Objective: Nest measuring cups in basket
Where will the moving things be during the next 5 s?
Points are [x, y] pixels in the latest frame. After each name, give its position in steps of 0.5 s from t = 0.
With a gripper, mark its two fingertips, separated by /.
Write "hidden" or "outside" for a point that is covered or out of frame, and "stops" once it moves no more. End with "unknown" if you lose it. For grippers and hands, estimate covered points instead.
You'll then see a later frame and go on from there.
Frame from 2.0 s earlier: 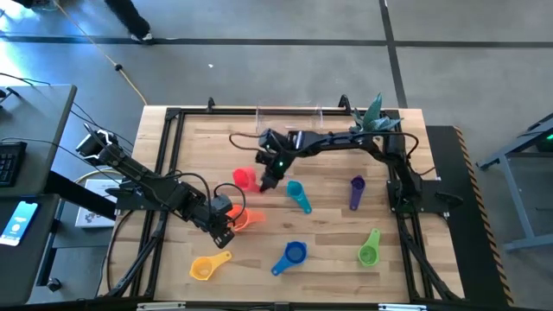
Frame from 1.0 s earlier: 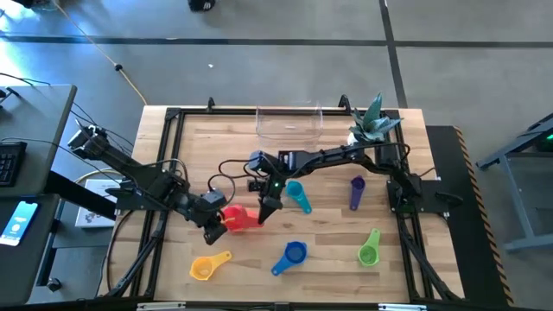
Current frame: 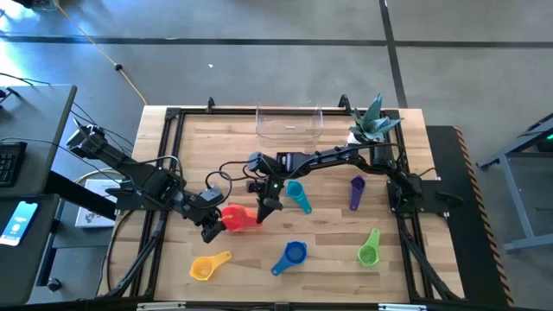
robot's left gripper: [225, 227]/[226, 228] [225, 227]/[226, 228] [225, 227]/[226, 228] [225, 227]/[226, 228] [225, 227]/[226, 228] [220, 226]/[221, 227] [214, 223]/[214, 225] stops
robot's right gripper: [258, 223]/[258, 223] [258, 221]/[258, 221] [259, 222]/[259, 221] [260, 218]/[260, 217] [259, 215]/[259, 213] [266, 214]/[269, 209] [281, 234]/[286, 229] [294, 260]/[301, 256] [304, 259]/[312, 258] stops

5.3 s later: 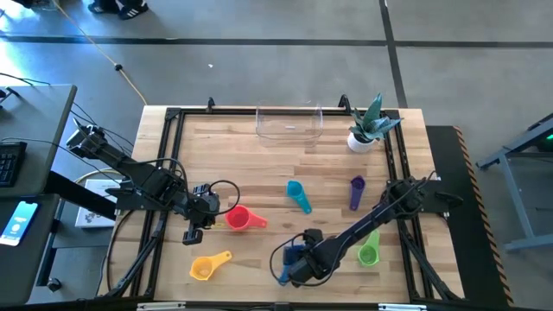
blue measuring cup: [291, 261] [285, 254] [278, 235] [264, 214] [252, 197] [247, 198] [246, 209] [245, 215] stops
robot's right gripper: [304, 256]/[305, 256] [296, 244]/[297, 244] [283, 221]/[283, 221] [262, 200]/[262, 200] [249, 191]/[249, 191] [241, 175]/[241, 175] [240, 196]/[240, 195] [239, 206]/[239, 206] stops

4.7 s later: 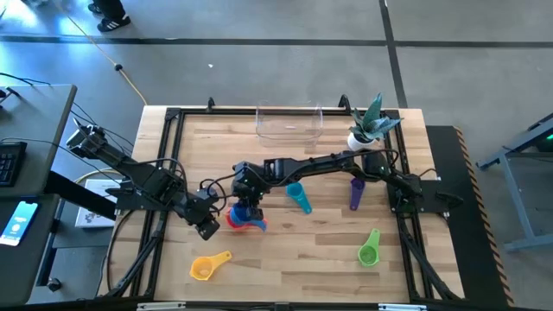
robot's left gripper: [214, 227]/[215, 228] [214, 227]/[215, 228] [214, 227]/[215, 228] [214, 225]/[215, 227] [200, 243]/[200, 245] [192, 250]/[191, 254] [196, 263]/[195, 268] [198, 257]/[199, 262] [197, 256]/[198, 260] [198, 257]/[198, 258] [207, 252]/[207, 252]
robot's right gripper: [238, 207]/[238, 207] [239, 207]/[238, 205] [243, 207]/[243, 204] [253, 210]/[254, 208] [257, 228]/[259, 226] [260, 241]/[262, 239] [265, 249]/[267, 247] [269, 246]/[271, 243] [275, 244]/[277, 241] stops

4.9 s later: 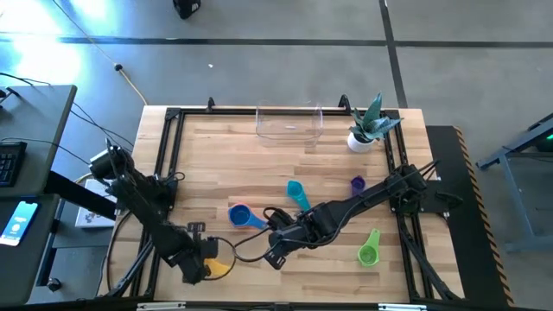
yellow measuring cup: [210, 267] [223, 242] [234, 220] [240, 211] [242, 212] [244, 215] stops
robot's left gripper: [204, 254]/[204, 254] [220, 232]/[220, 232] [234, 204]/[234, 204] [240, 197]/[240, 197] [241, 199]/[241, 199] [241, 203]/[241, 203] [241, 205]/[240, 206] [241, 203]/[240, 206] [237, 198]/[237, 201] [236, 198]/[236, 202] [230, 209]/[230, 213]
robot's right gripper: [275, 244]/[277, 241] [272, 235]/[274, 233] [276, 204]/[280, 203] [288, 180]/[291, 179] [290, 173]/[293, 171] [290, 174]/[293, 173] [290, 176]/[294, 174] [292, 177]/[296, 176] [312, 197]/[315, 196] [326, 226]/[329, 224] [339, 247]/[340, 242]

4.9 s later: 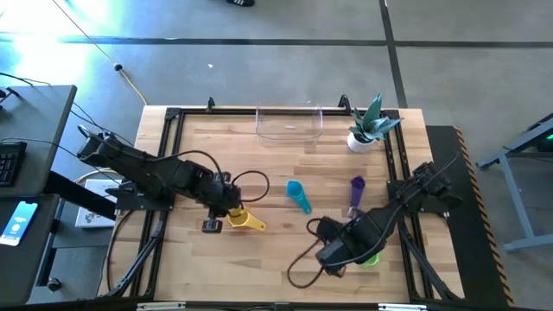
green measuring cup: [370, 250] [370, 250] [370, 250] [370, 250] [370, 250] [370, 250] [370, 253] [369, 254] [354, 259] [324, 244] [310, 226]
robot's left gripper: [230, 208]/[230, 211] [230, 210]/[230, 214] [233, 220]/[234, 223] [231, 232]/[232, 235] [231, 232]/[232, 235] [231, 232]/[232, 235] [232, 231]/[233, 234] [232, 230]/[233, 233] [221, 224]/[222, 227] [207, 201]/[209, 205] [206, 200]/[208, 203]
robot's right gripper: [337, 244]/[339, 240] [344, 253]/[342, 244] [351, 260]/[347, 251] [372, 245]/[368, 237] [371, 249]/[366, 242] [366, 251]/[361, 244] [363, 249]/[360, 245] [361, 247]/[361, 246] [350, 252]/[350, 252] [321, 236]/[321, 236] [309, 215]/[309, 215]

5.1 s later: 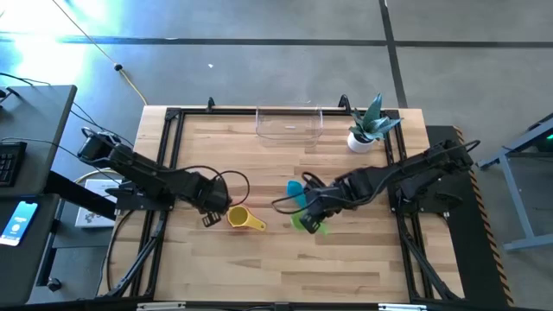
red measuring cup: [244, 218] [244, 218] [244, 218] [252, 221] [261, 224] stops
orange measuring cup: [244, 219] [244, 219] [244, 219] [252, 221] [261, 224] stops
yellow measuring cup: [245, 219] [245, 219] [245, 219] [253, 222] [262, 225] stops
green measuring cup: [307, 223] [306, 219] [307, 219] [307, 219] [304, 218] [292, 215] [269, 214] [266, 219] [268, 225] stops
robot's left gripper: [207, 200]/[208, 203] [213, 206]/[215, 209] [222, 207]/[224, 209] [231, 213]/[233, 215] [241, 218]/[243, 220] [240, 216]/[241, 218] [228, 207]/[230, 210] [224, 204]/[226, 206] [220, 204]/[222, 206] stops
robot's right gripper: [308, 213]/[308, 213] [307, 211]/[307, 211] [307, 210]/[307, 210] [308, 210]/[308, 210] [308, 210]/[308, 210] [295, 207]/[295, 207] [270, 205]/[270, 205] [267, 210]/[267, 210] [268, 216]/[268, 216] stops

